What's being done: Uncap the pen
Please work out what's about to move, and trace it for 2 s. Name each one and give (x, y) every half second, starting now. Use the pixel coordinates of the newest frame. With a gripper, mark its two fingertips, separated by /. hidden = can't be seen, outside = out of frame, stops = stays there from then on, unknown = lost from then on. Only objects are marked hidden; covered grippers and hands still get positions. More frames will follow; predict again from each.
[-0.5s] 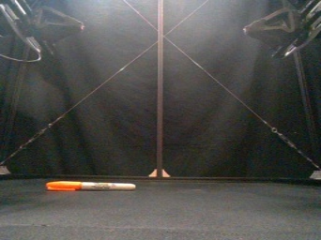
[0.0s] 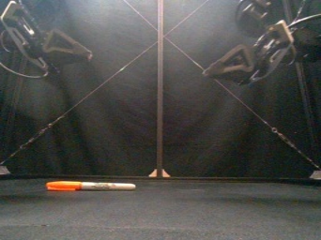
orange-capped marker pen: (91, 186) (91, 186) (93, 186) (114, 161) (129, 143)
robot's left gripper: (82, 64)/(77, 57) (73, 91)/(59, 76) (71, 94)/(58, 78) (89, 113)/(80, 101) (99, 139)/(92, 133)
robot's right gripper: (194, 83)/(194, 84) (130, 137)/(133, 140) (121, 167)/(123, 166) (153, 130)/(153, 131) (155, 129)/(155, 130)

